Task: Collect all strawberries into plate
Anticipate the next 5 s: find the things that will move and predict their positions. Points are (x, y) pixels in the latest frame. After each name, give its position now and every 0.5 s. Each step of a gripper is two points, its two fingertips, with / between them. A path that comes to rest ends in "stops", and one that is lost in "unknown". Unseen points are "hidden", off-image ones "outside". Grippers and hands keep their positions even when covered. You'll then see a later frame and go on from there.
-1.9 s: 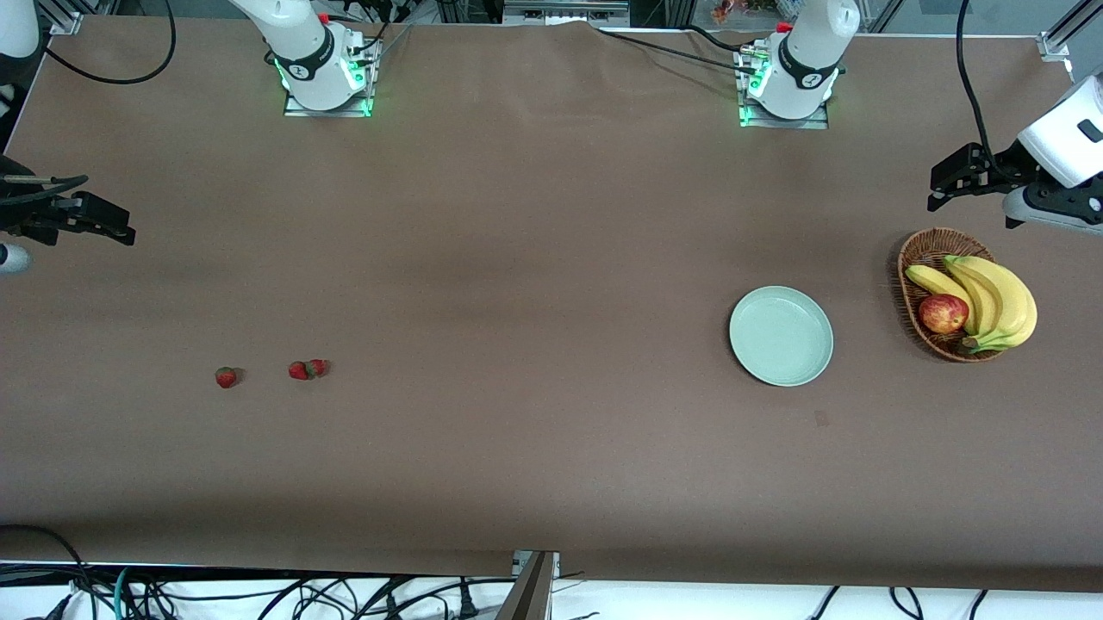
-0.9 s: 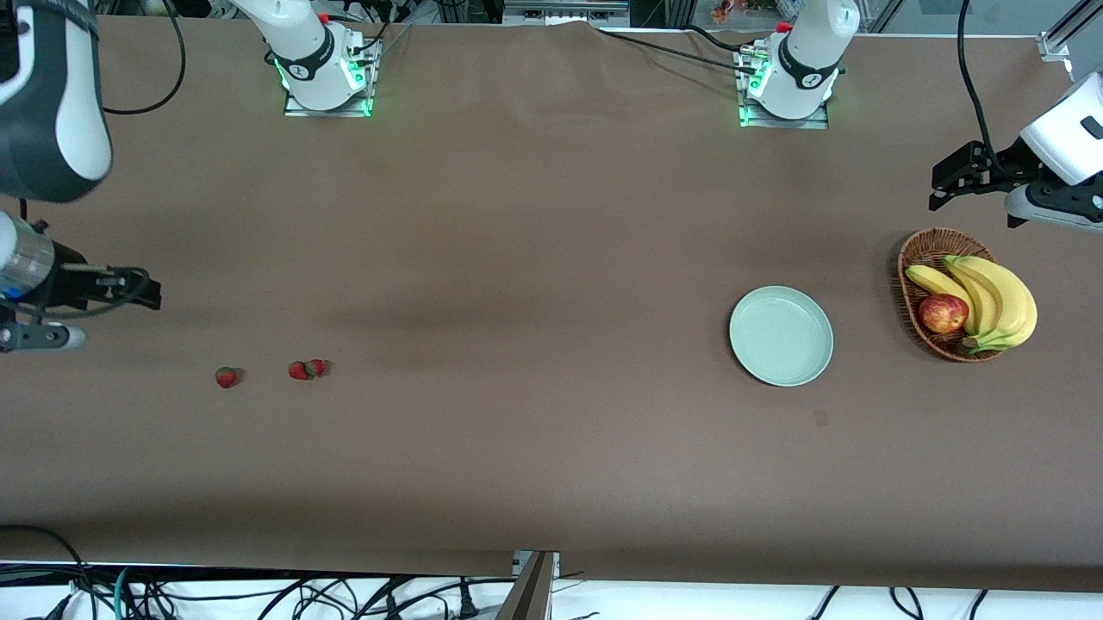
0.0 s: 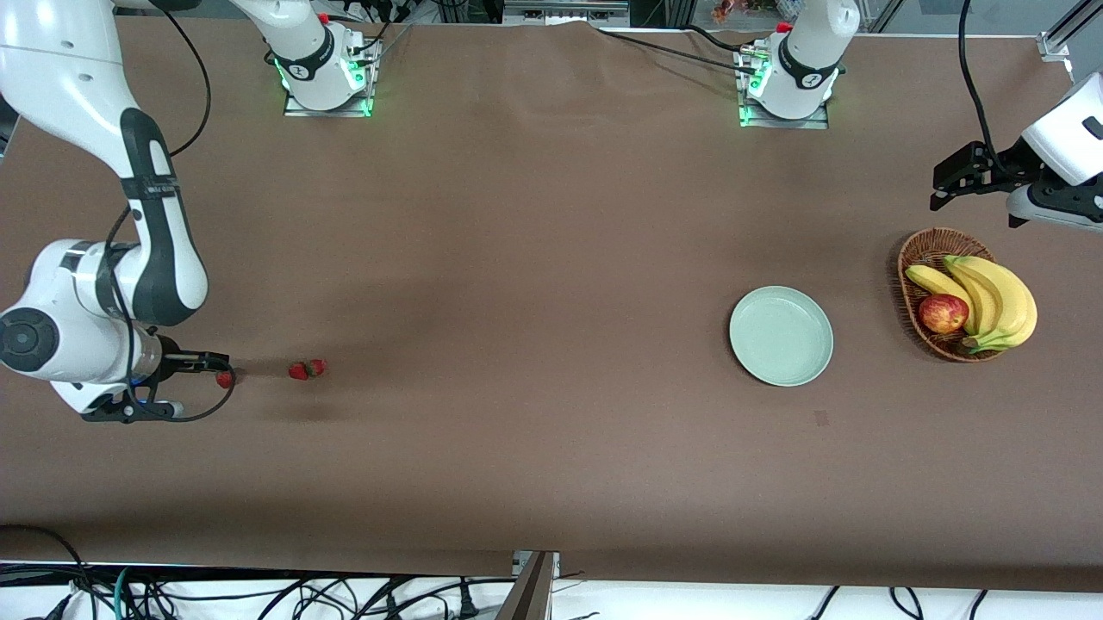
red strawberry: (226, 377) (226, 377) (226, 377) (226, 377) (224, 378) (222, 379) (221, 382) (267, 398) (383, 384) (571, 336) (642, 309)
robot's right gripper: (169, 365)/(220, 366) (184, 373)/(232, 374) (187, 372)/(234, 373) (194, 370)/(240, 372) (206, 369)/(236, 371) (213, 370)/(232, 371) (214, 371)/(229, 372) (225, 393)/(241, 393) (378, 386)/(392, 390) (567, 330)/(580, 335) (625, 293)/(648, 300)

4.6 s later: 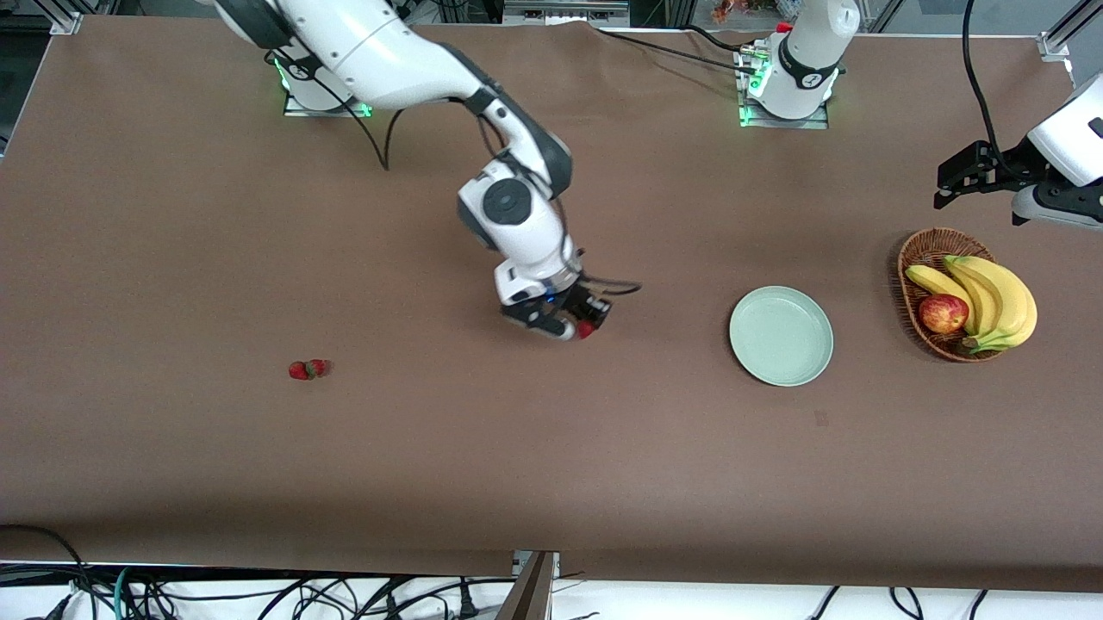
red strawberry: (584, 327) (651, 307) (705, 290) (718, 285) (726, 282) hidden hidden hidden hidden hidden hidden
robot's left gripper: (938, 203)/(1010, 217) (938, 203)/(1010, 217) (929, 204)/(1000, 219) (808, 252)/(860, 271) (718, 276)/(767, 286) (712, 263)/(759, 266) (699, 272)/(744, 270) (701, 277)/(744, 273) (710, 277)/(734, 275) (719, 280)/(735, 278) (734, 284)/(752, 282)
robot's right gripper: (581, 322)/(595, 326) (623, 294)/(650, 302) (560, 343)/(601, 361) (411, 391)/(456, 404) (313, 394)/(361, 398) (278, 378)/(325, 376) (279, 363)/(325, 362) (297, 364)/(315, 363) (288, 373)/(314, 373) (271, 382)/(317, 379) (247, 389)/(293, 383)

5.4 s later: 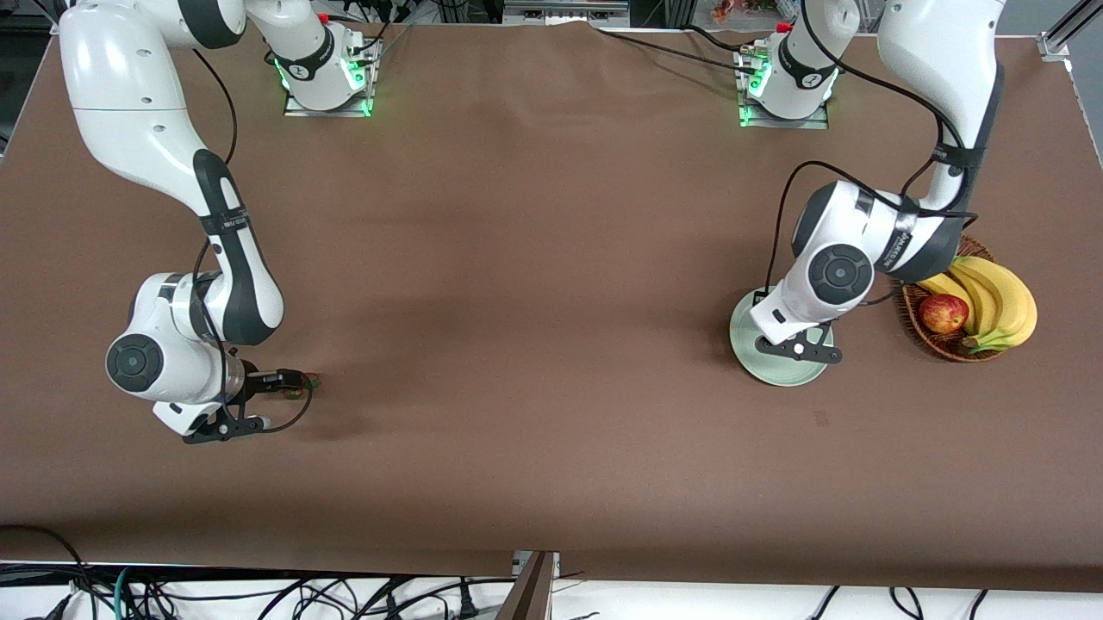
robot's left gripper: (776, 311)/(794, 313) (761, 311)/(778, 316) (749, 309)/(785, 320) (746, 307)/(790, 321) (746, 307)/(790, 321) (746, 307)/(790, 321) (746, 307)/(790, 321) (746, 307)/(791, 321) (746, 307)/(791, 321) (757, 316)/(805, 329) (747, 299)/(799, 306)
robot's right gripper: (246, 393)/(292, 385) (252, 394)/(297, 387) (262, 395)/(306, 387) (265, 395)/(308, 387) (271, 394)/(303, 388) (279, 394)/(301, 390) (283, 394)/(298, 392) (320, 407)/(337, 404) (473, 376)/(489, 378) (602, 320)/(618, 322) (631, 306)/(655, 308)

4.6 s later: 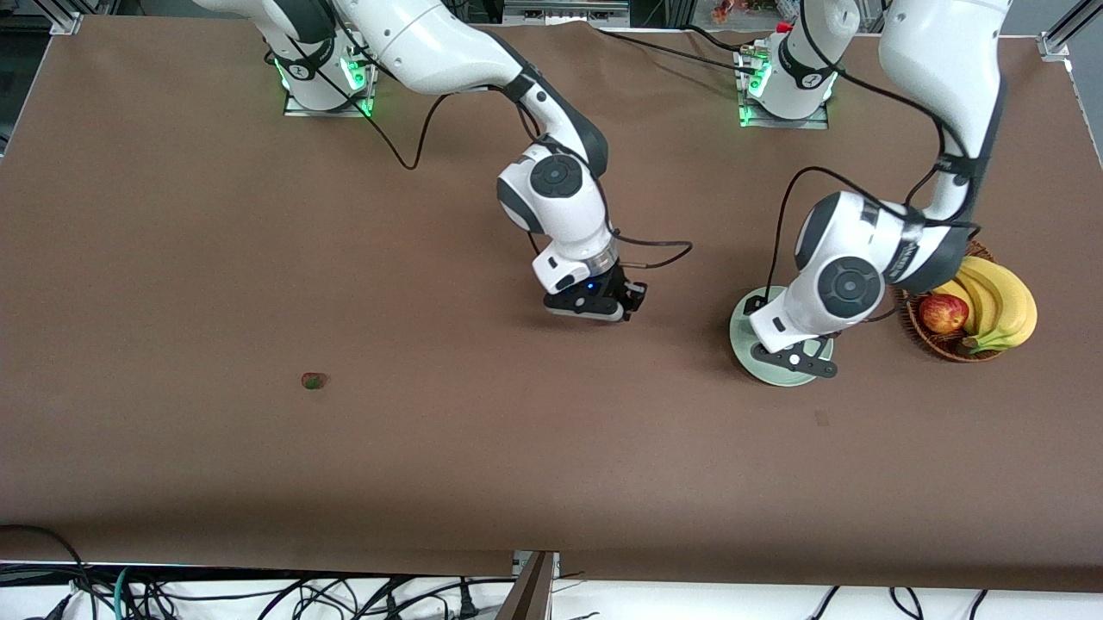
red strawberry: hidden hidden hidden (681, 313) (681, 313) (681, 313) hidden hidden (791, 331) hidden hidden
robot's left gripper: (758, 315)/(807, 327) (744, 299)/(795, 305) (721, 295)/(770, 294) (692, 306)/(738, 304) (664, 303)/(706, 301) (662, 309)/(702, 307) (674, 313)/(689, 312) (692, 312)/(707, 311) (784, 324)/(800, 328) (796, 323)/(810, 329) (787, 321)/(828, 337)
robot's right gripper: (610, 316)/(625, 318) (629, 307)/(657, 310) (536, 355)/(584, 362) (378, 399)/(429, 397) (287, 395)/(334, 387) (287, 381)/(332, 372) (286, 380)/(323, 372) (285, 384)/(323, 376) (300, 383)/(315, 380) (355, 387)/(370, 385) (525, 353)/(540, 355)

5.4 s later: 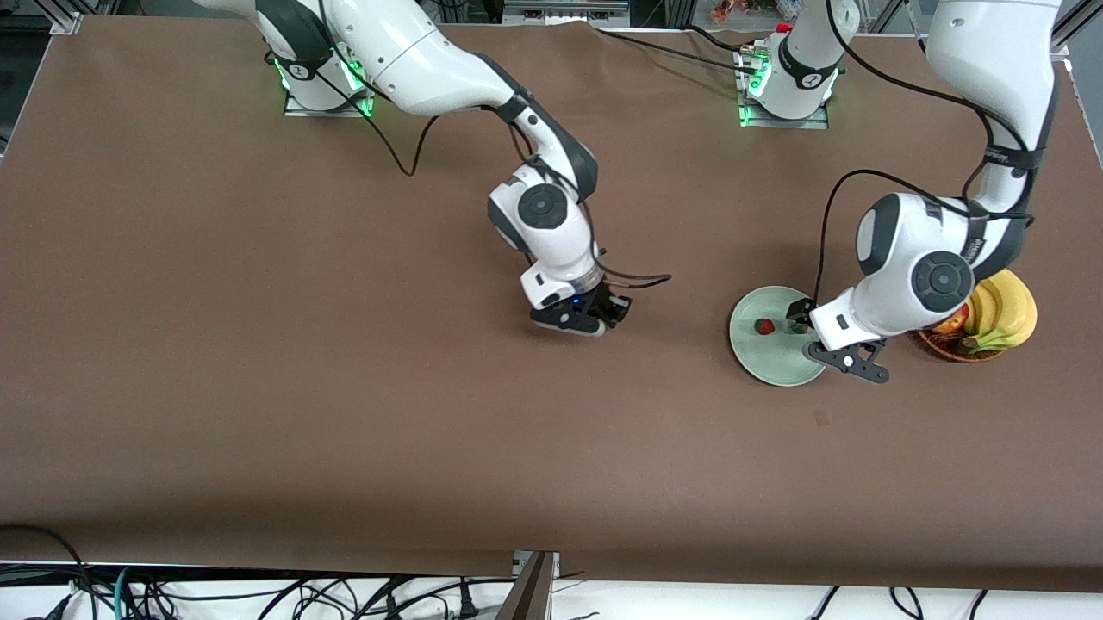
robot's left gripper: (796, 323)/(842, 341) (788, 324)/(837, 343) (755, 319)/(804, 335) (716, 332)/(764, 339) (686, 335)/(731, 343) (701, 331)/(739, 359) (713, 329)/(742, 365) (706, 324)/(730, 362) (709, 328)/(727, 357) (713, 339)/(723, 354) (758, 339)/(772, 354)
robot's right gripper: (598, 321)/(612, 324) (630, 304)/(657, 310) (563, 330)/(610, 343) (426, 379)/(477, 386) (299, 379)/(354, 375) (189, 339)/(250, 337) (95, 270)/(161, 272) (97, 239)/(164, 240) (57, 215)/(130, 216) (61, 217)/(133, 219) (66, 218)/(138, 219)

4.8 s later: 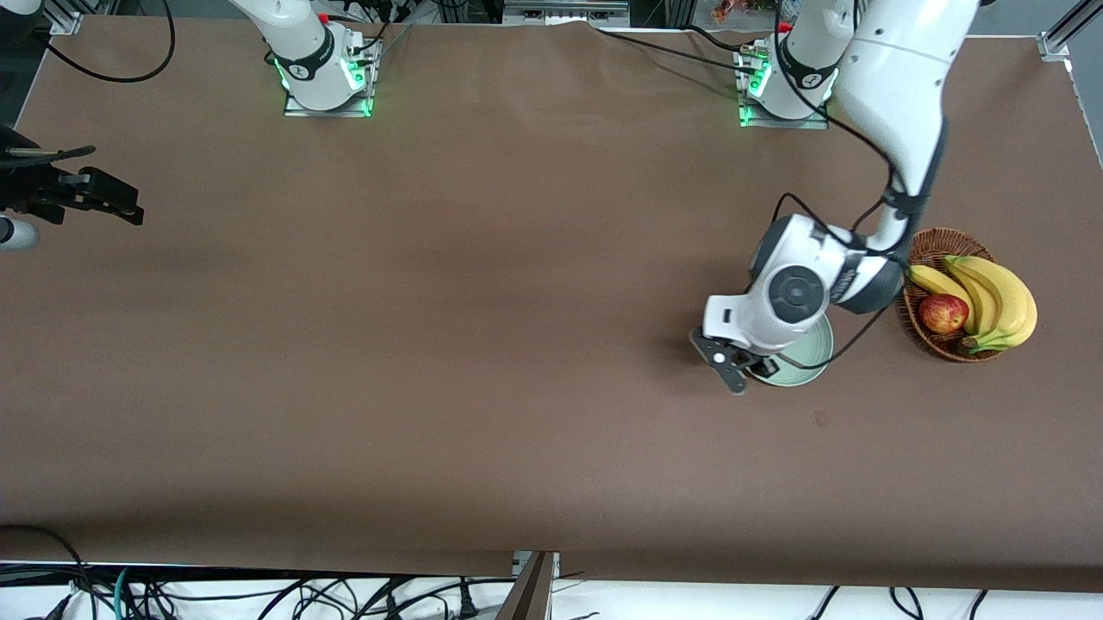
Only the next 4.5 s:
robot's left gripper: (731, 344)/(743, 359) (774, 339)/(788, 353) (772, 333)/(806, 366) (830, 301)/(886, 331) (887, 239)/(960, 256) (898, 198)/(971, 209) (900, 208)/(971, 217) (904, 216)/(975, 225) stops

